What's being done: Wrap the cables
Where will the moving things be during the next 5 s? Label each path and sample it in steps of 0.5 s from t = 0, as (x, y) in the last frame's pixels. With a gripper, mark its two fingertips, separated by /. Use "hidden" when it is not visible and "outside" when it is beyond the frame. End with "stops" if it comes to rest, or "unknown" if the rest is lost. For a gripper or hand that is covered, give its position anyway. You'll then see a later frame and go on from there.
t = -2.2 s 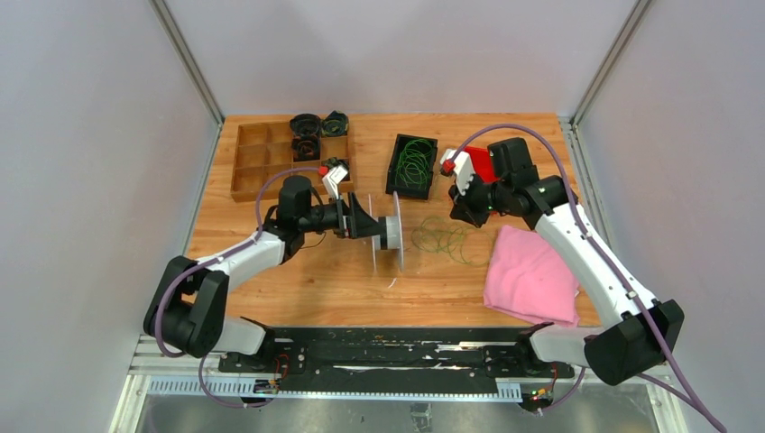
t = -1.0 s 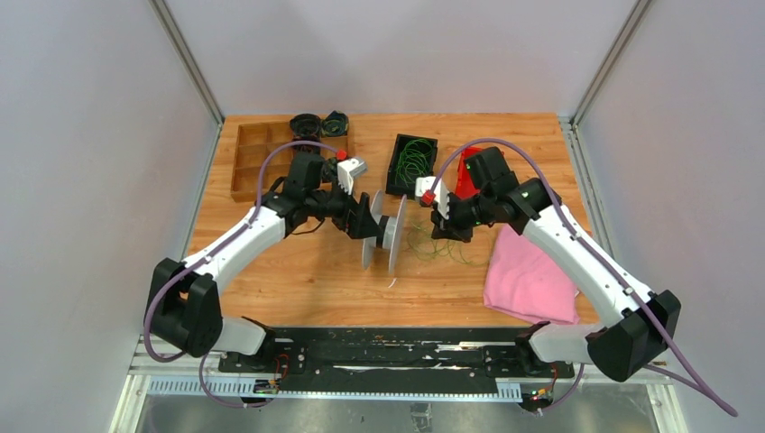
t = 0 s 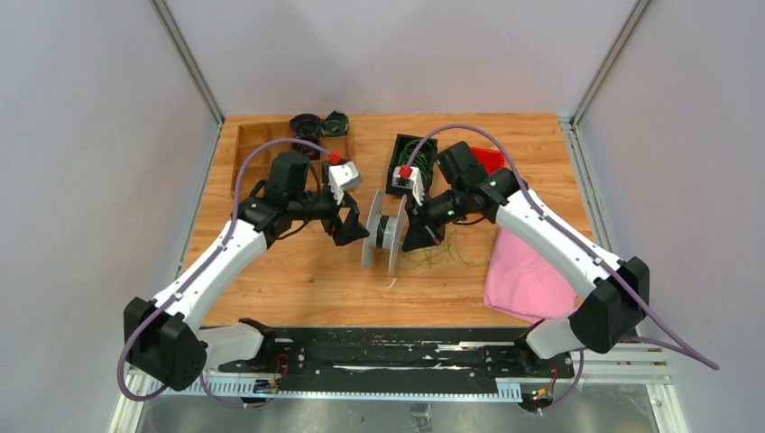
robot's left gripper: (358, 207)/(370, 233) (359, 207)/(375, 224) (357, 207)/(376, 218) (361, 211)/(380, 221) (365, 211)/(375, 220) (364, 208)/(371, 217) (360, 203)/(374, 221) (364, 193)/(380, 211) (367, 197)/(382, 212) (370, 206)/(384, 221) (369, 202)/(383, 214)
robot's right gripper: (402, 249)/(402, 249) (392, 252)/(393, 251) (389, 250)/(389, 250) (388, 247)/(388, 247) (390, 245)/(390, 244) (390, 245)/(390, 245) (393, 244)/(393, 244) (391, 239)/(391, 239) (389, 233)/(389, 233) stops

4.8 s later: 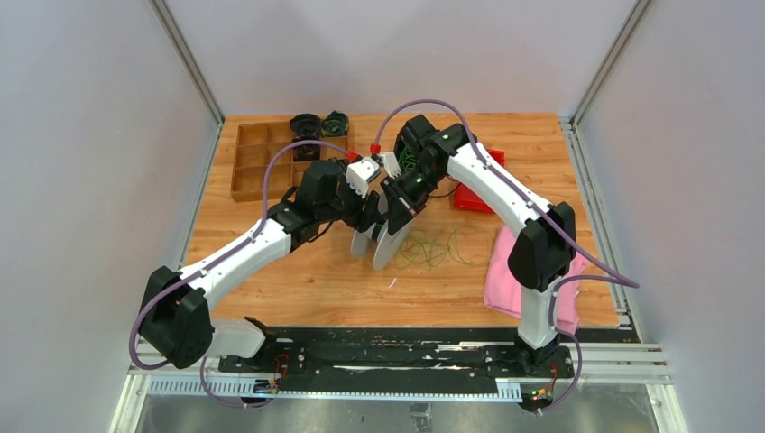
robot's right gripper: (390, 233)/(390, 233) (389, 232)/(389, 232) (388, 230)/(388, 230) (398, 228)/(398, 228) (412, 223)/(412, 223) (436, 215)/(436, 215) (432, 197)/(432, 196) (434, 221)/(434, 220) (417, 236)/(417, 236) (410, 240)/(410, 240) (396, 234)/(396, 234)

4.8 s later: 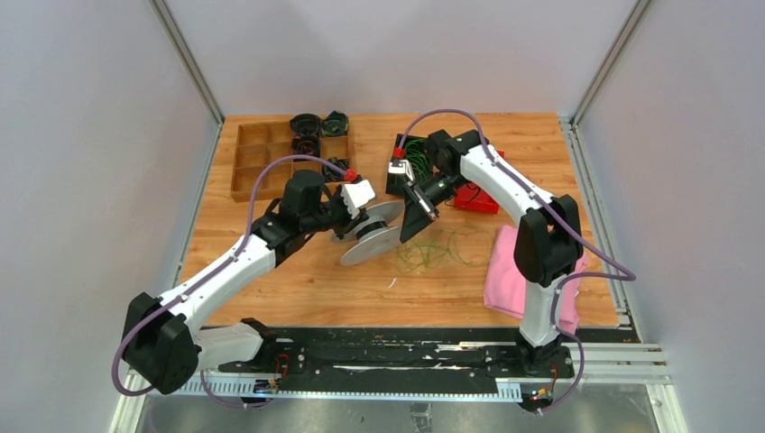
gray spool with black hub: (371, 232) (367, 230) (363, 230) (360, 233) (356, 236) (353, 238) (354, 235) (352, 229) stops
robot's left gripper: (368, 213)/(370, 217) (360, 203)/(369, 223) (353, 204)/(361, 225) (339, 206)/(346, 231) (341, 199)/(350, 223) (348, 205)/(355, 218) (353, 208)/(356, 212) (356, 208)/(356, 208) (350, 207)/(355, 218) stops
robot's right gripper: (401, 240)/(401, 240) (391, 227)/(391, 227) (387, 222)/(387, 222) (376, 223)/(376, 223) (367, 226)/(367, 226) (366, 227)/(366, 227) (364, 226)/(365, 226) (366, 218)/(366, 218) stops

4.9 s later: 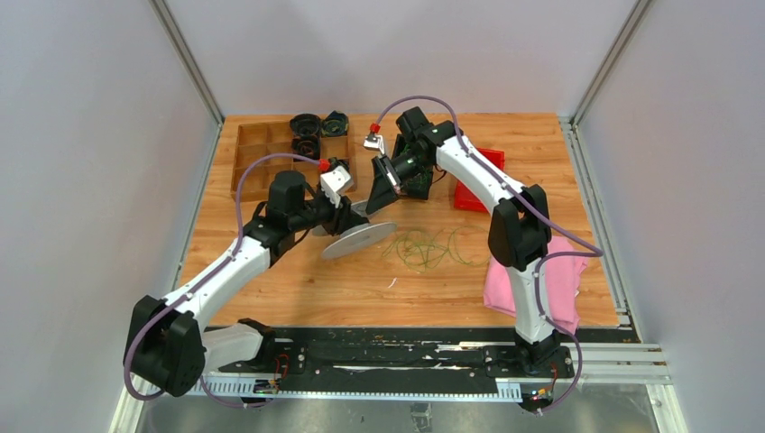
robot's left gripper: (355, 209)/(361, 217) (343, 211)/(351, 216) (328, 217)/(348, 227) (320, 210)/(341, 221) (322, 206)/(343, 222) (324, 197)/(342, 211) (324, 197)/(343, 216) (325, 194)/(344, 214) (327, 191)/(344, 208) (333, 194)/(343, 204) (336, 198)/(339, 201)
robot's right gripper: (367, 212)/(367, 212) (365, 206)/(366, 206) (360, 205)/(360, 205) (347, 211)/(347, 211) (346, 222)/(346, 222) (345, 221)/(345, 221) (345, 220)/(345, 221) (345, 219)/(346, 220) stops

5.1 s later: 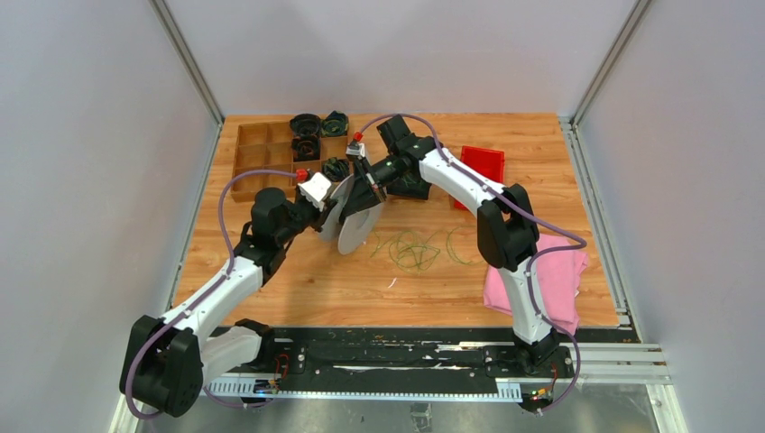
robot's left gripper: (336, 198)/(339, 200) (335, 197)/(340, 201) (332, 199)/(346, 212) (330, 193)/(346, 205) (336, 193)/(346, 200) (338, 190)/(345, 195) (340, 191)/(341, 192) stops
robot's right gripper: (344, 214)/(345, 214) (348, 210)/(348, 210) (346, 205)/(346, 205) (344, 204)/(344, 204) (346, 206)/(346, 207) (346, 206)/(346, 207) (346, 206)/(346, 206) (348, 204)/(348, 204) (354, 192)/(355, 195) (362, 193)/(365, 196) (367, 205)/(368, 205)

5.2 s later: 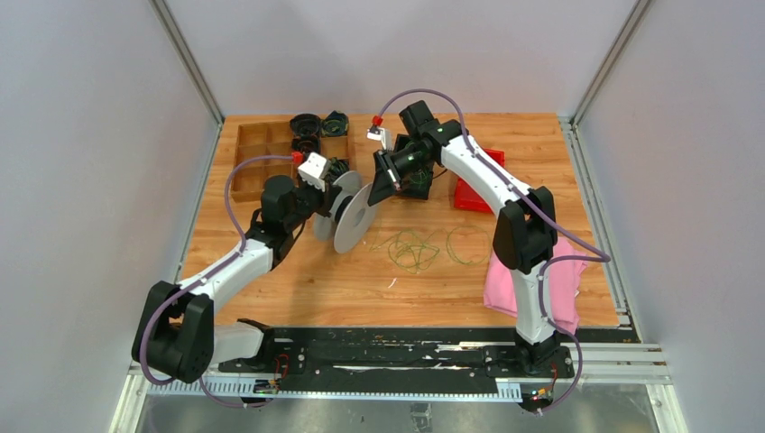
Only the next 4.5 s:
robot's left gripper: (342, 187)/(342, 187) (344, 190)/(345, 190) (348, 193)/(349, 193) (349, 193)/(350, 193) (350, 193)/(350, 194) (348, 193)/(358, 201) (340, 187)/(356, 199) stops
robot's right gripper: (368, 204)/(369, 204) (386, 183)/(386, 183) (393, 184)/(393, 184) (400, 194)/(400, 193) (399, 197)/(400, 197) (396, 191)/(396, 191) (387, 179)/(387, 178) (383, 181)/(383, 180) (380, 188)/(380, 188) (380, 190)/(380, 190)

